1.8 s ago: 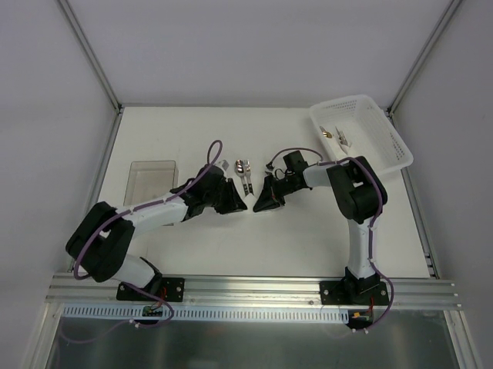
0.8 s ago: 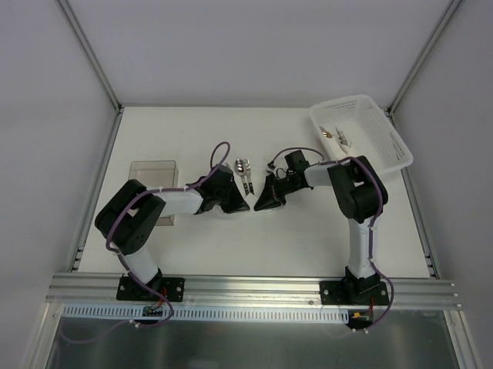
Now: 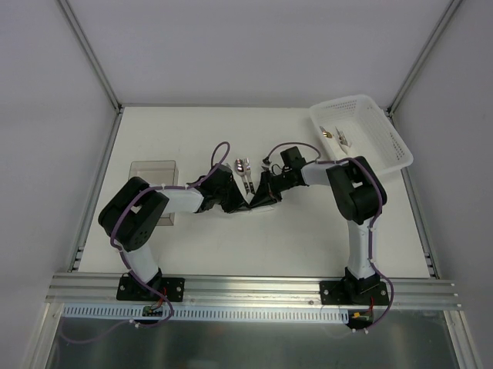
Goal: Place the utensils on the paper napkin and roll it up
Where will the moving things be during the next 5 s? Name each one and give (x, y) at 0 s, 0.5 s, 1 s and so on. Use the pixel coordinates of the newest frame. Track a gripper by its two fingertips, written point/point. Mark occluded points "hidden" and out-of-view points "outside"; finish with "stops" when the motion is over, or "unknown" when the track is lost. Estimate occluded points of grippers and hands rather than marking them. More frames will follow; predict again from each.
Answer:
robot's right gripper: (250, 205)/(251, 206) (249, 202)/(250, 203) (249, 203)/(249, 203) (249, 203)/(250, 204) (249, 202)/(250, 203) (267, 197)/(267, 198) (271, 203)/(271, 204) (267, 196)/(268, 196) (263, 203)/(263, 204) stops

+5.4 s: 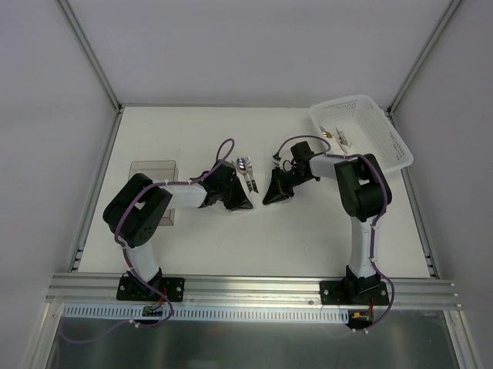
robot's left gripper: (250, 206)/(252, 206) (249, 203)/(252, 202) (256, 199)/(259, 197) (258, 199)/(260, 197) (260, 196)/(262, 194) stops
robot's right gripper: (264, 202)/(264, 202) (264, 202)/(265, 203) (264, 203)/(265, 203) (265, 203)/(265, 203) (265, 203)/(265, 203) (265, 203)/(265, 203) (270, 195)/(273, 196) (289, 184)/(299, 187) (275, 186)/(284, 190) (273, 193)/(275, 195) (265, 193)/(266, 194)

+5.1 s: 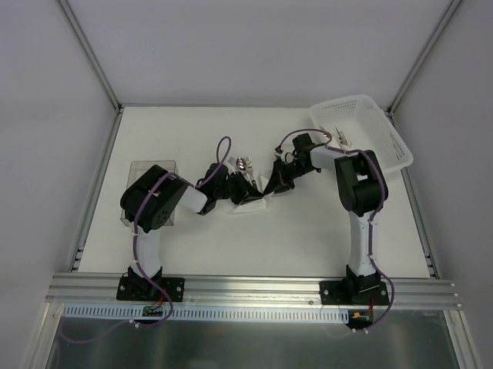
robot's left gripper: (260, 195)/(262, 194) (257, 194)/(259, 192) (250, 203)/(251, 202) (248, 205)/(250, 204) (250, 204)/(251, 203) (249, 205)/(252, 203) (238, 191)/(242, 189) (231, 176)/(234, 174) (248, 168)/(250, 167) (252, 175)/(253, 174) (244, 183)/(244, 182)
robot's right gripper: (264, 194)/(265, 194) (264, 193)/(264, 193) (263, 193)/(263, 193) (258, 194)/(258, 194) (249, 192)/(249, 192) (249, 196)/(249, 196) (242, 192)/(250, 196) stops

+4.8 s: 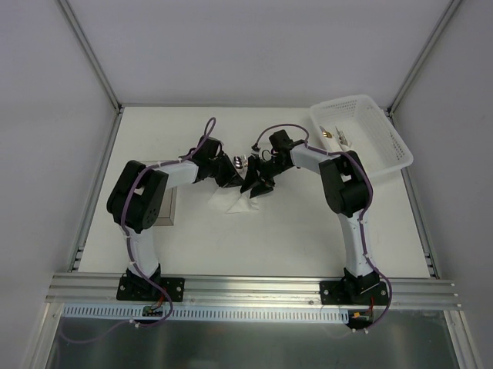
robot's left gripper: (245, 183)/(246, 183) (241, 184)/(243, 182) (248, 171)/(250, 169) (248, 183)/(249, 182) (246, 184)/(247, 183) (243, 190)/(243, 189) (241, 194)/(241, 194) (241, 194)/(241, 194) (242, 183)/(243, 183) (246, 195)/(247, 195) (247, 201)/(248, 201)
robot's right gripper: (241, 193)/(249, 197) (243, 195)/(249, 198) (241, 194)/(250, 198) (241, 194)/(250, 198) (241, 194)/(250, 198) (242, 195)/(250, 199) (246, 196)/(249, 198) (250, 203)/(251, 204) (250, 204)/(251, 204) (250, 205)/(251, 205) (251, 210)/(252, 210)

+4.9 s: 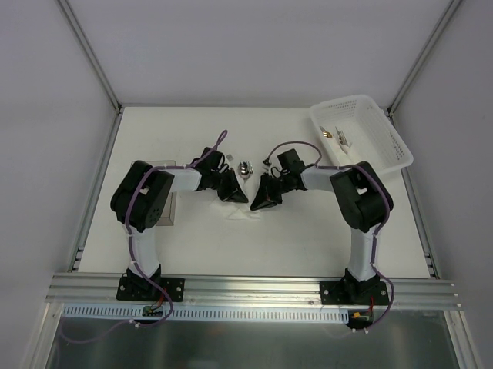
silver spoon: (246, 184) (246, 185) (247, 187) (254, 193) (255, 194) (255, 194) (255, 194) (255, 194) (256, 194) (257, 192) (259, 191)
silver fork: (250, 184) (250, 185) (251, 187) (256, 193) hidden hidden hidden hidden hidden hidden hidden
robot's left gripper: (247, 200)/(248, 200) (247, 201)/(247, 200) (246, 202)/(247, 202) (246, 204)/(247, 204) (246, 204)/(247, 204) (246, 204)/(247, 204) (244, 200)/(245, 200) (244, 207)/(245, 207) stops
robot's right gripper: (251, 209)/(252, 209) (260, 206)/(261, 206) (256, 215)/(258, 215) (249, 222)/(251, 222) (251, 183)/(252, 183) (248, 195)/(249, 196) (247, 196)/(248, 196) (248, 196)/(248, 196) (247, 196)/(248, 196) (258, 182)/(263, 185) (255, 183)/(256, 185)

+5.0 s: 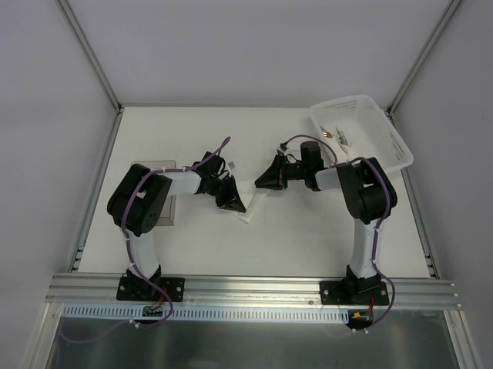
robot's left gripper: (244, 210)/(244, 210) (244, 210)/(244, 209) (243, 209)/(244, 209) (226, 189)/(232, 187) (215, 197)/(223, 194) (224, 189)/(226, 188) (227, 186)/(227, 186) (249, 192)/(250, 192) (258, 205)/(259, 205) stops
robot's right gripper: (255, 183)/(256, 185) (255, 189)/(255, 190) (257, 193)/(257, 194) (255, 195)/(255, 195) (255, 195)/(255, 195) (255, 195)/(255, 195) (255, 196)/(255, 196) (255, 196)/(255, 196) (256, 197)/(256, 197) (266, 193)/(266, 193) (264, 195)/(264, 195)

